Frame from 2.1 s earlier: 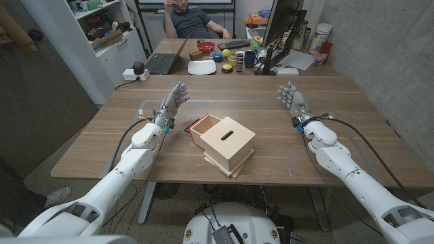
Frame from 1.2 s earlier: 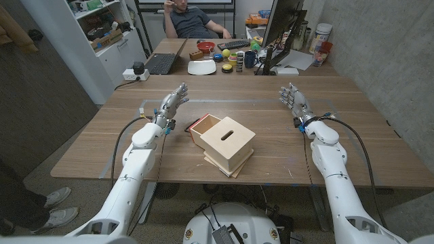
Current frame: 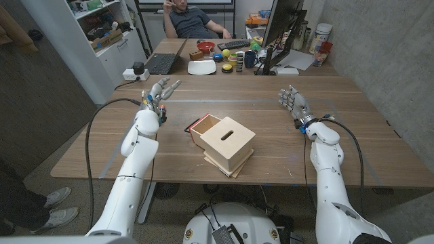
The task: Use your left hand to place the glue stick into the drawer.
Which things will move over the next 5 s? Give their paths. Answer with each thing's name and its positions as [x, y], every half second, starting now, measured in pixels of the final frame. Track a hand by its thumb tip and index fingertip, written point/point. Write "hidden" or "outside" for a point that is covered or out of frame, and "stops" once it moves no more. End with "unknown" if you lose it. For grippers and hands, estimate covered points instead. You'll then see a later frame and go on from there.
left robot hand: [180, 81]/[169, 79] [177, 81]/[161, 76] [175, 81]/[148, 71] [172, 84]/[147, 71] [170, 89]/[146, 79] [170, 95]/[144, 91] [168, 102]/[146, 106] [168, 106]/[149, 112] [168, 108]/[151, 113] [168, 110]/[152, 115] [167, 112]/[154, 116]
right robot hand: [290, 85]/[281, 89] [290, 84]/[281, 89] [288, 81]/[279, 85] [286, 81]/[277, 85] [285, 80]/[276, 84] [284, 79]/[275, 83] [283, 79]/[273, 83] [283, 79]/[273, 83] stops

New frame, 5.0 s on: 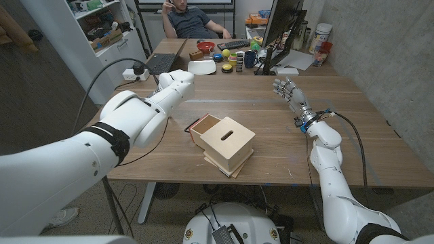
orange glue stick: hidden hidden hidden hidden hidden hidden hidden [178, 101] [186, 100] [193, 100] [200, 101]
left robot hand: [167, 112]/[155, 116] [166, 112]/[157, 115] [165, 113]/[158, 114] [166, 110]/[158, 112] [166, 108]/[157, 109] [168, 105]/[160, 106] [173, 101]/[166, 102] [181, 98]/[173, 100] [189, 96]/[182, 99] [197, 96]/[190, 100] [204, 96]/[198, 102]

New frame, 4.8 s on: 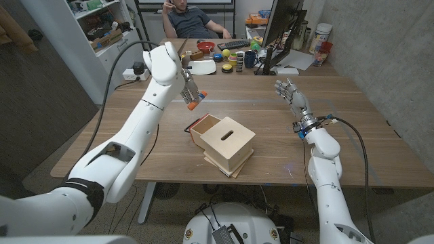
orange glue stick: [197, 100] [204, 102] [210, 105] [215, 109] [215, 113] [213, 116] [211, 119] [208, 121] stops
left robot hand: [201, 96]/[195, 101] [208, 97]/[203, 103] [214, 99]/[208, 105] [219, 104]/[214, 110] [219, 107]/[214, 113] [217, 110]/[212, 116] [215, 113]/[209, 120] [213, 116]/[207, 123] stops

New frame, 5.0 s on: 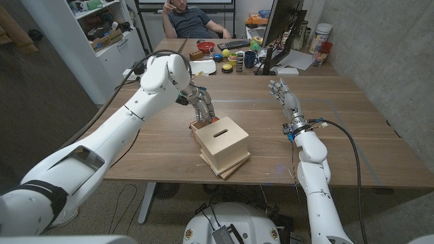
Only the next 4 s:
left robot hand: [213, 119]/[207, 123] [214, 118]/[207, 122] [216, 116]/[210, 119] [218, 113]/[212, 115] [219, 110]/[214, 114] [220, 107]/[215, 111] [220, 102]/[214, 108] [220, 93]/[215, 102] [220, 87]/[217, 98]

